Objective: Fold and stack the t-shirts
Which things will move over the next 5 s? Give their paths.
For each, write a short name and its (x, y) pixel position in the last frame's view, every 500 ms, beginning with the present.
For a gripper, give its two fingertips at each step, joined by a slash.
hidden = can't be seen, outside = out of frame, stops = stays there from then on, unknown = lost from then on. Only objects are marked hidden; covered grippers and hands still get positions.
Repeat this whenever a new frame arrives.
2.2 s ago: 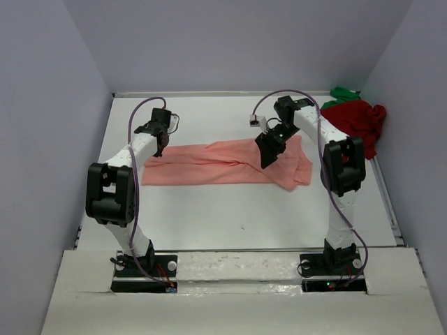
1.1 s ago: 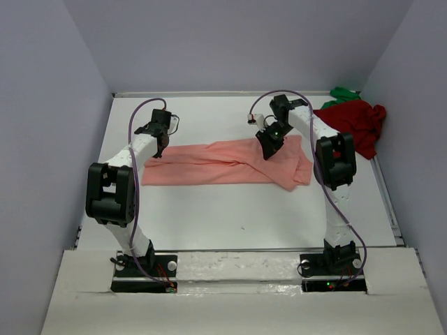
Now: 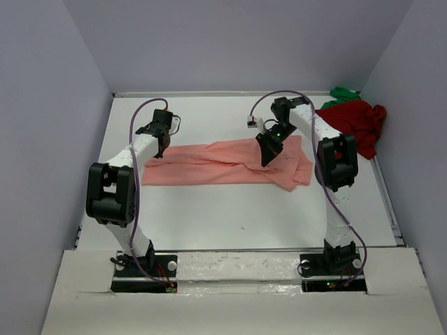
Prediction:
right gripper: (263, 167)/(264, 165) (250, 168)/(251, 167) (250, 172)/(251, 170) (250, 173)/(251, 171) (252, 171)/(253, 170) (252, 164)/(253, 162) (251, 159)/(252, 158) (254, 167)/(255, 165) (253, 161)/(255, 159) (252, 157)/(254, 156) (253, 153)/(254, 151)

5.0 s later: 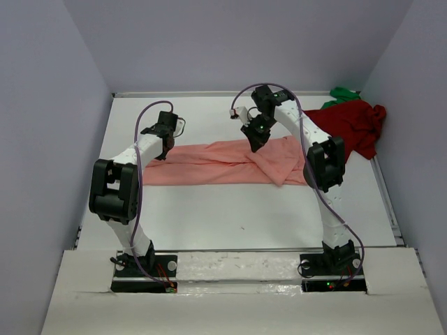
right gripper: (253, 153)/(254, 151) (252, 146)/(254, 144) (253, 144)/(255, 142) (253, 142)/(255, 140) (252, 150)/(258, 141) (264, 147)/(271, 137) (283, 150)/(290, 142) (279, 163)/(286, 155) (277, 168)/(283, 163) stops

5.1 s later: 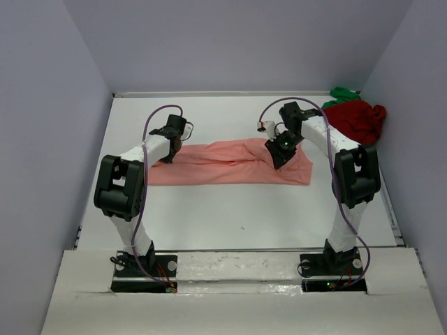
right gripper: (277, 169)/(281, 165) (277, 170)/(284, 163) (280, 167)/(285, 163) (282, 170)/(284, 167) (285, 156)/(287, 154) (285, 147)/(287, 145) (283, 141)/(285, 139) (282, 140)/(284, 138) (284, 139)/(288, 136) (286, 135)/(293, 128) (289, 143)/(297, 135)

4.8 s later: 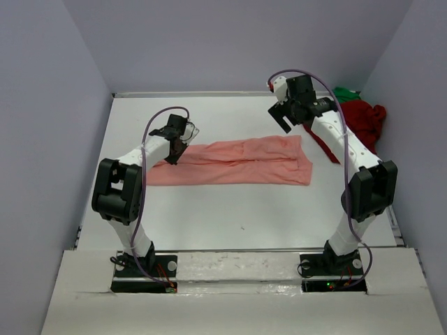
pink t-shirt: (233, 163) (233, 163) (231, 163) (228, 160) (225, 157) (223, 155) (221, 155) (219, 154) (219, 154) (226, 161) (237, 172)
left gripper: (172, 164)/(175, 165) (167, 167)/(170, 167) (167, 167)/(170, 168) (165, 174)/(169, 174) (164, 181)/(167, 181) (156, 179)/(160, 178) (145, 170)/(148, 170) (133, 161)/(137, 161) (130, 163)/(134, 163) stops
right gripper: (288, 132)/(296, 124) (291, 161)/(299, 152) (278, 168)/(286, 160) (270, 157)/(281, 149) (262, 145)/(275, 138) (249, 147)/(262, 138) (233, 157)/(243, 147) (217, 168)/(225, 155) (213, 176)/(219, 164) (221, 186)/(226, 173) (238, 192)/(241, 179)

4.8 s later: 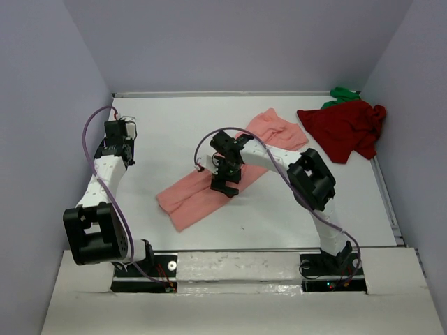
pink t-shirt: (233, 168) (243, 178) (245, 184) (243, 186) (242, 183) (240, 179) (239, 174) (239, 173) (239, 173) (240, 171) (244, 163)
left gripper: (130, 164)/(133, 164) (131, 164)/(135, 164) (138, 165)/(142, 165) (144, 167)/(147, 166) stops
right gripper: (234, 195)/(237, 181) (243, 187)/(246, 174) (260, 158)/(266, 148) (268, 147)/(275, 138) (265, 146)/(273, 137) (261, 138)/(271, 129) (257, 129)/(269, 121) (261, 132)/(274, 124) (265, 147)/(280, 138) (253, 163)/(267, 151) (253, 154)/(266, 143)

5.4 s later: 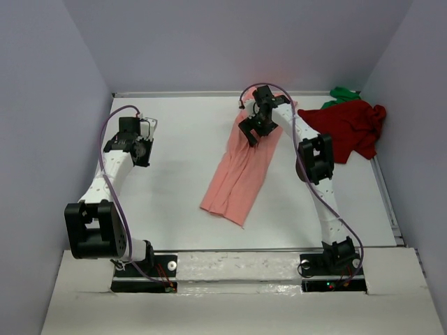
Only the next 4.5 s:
left gripper: (144, 166)/(147, 166) (156, 168)/(159, 167) (182, 178)/(186, 177) (200, 190)/(204, 189) (209, 200)/(212, 200) (212, 206)/(216, 205) (212, 205)/(216, 205) stops
right gripper: (253, 146)/(265, 135) (267, 145)/(278, 136) (280, 148)/(294, 139) (291, 166)/(304, 157) (295, 163)/(309, 156) (295, 163)/(309, 156) (295, 165)/(308, 157) (295, 166)/(307, 158) (293, 166)/(306, 158) (291, 167)/(305, 159)

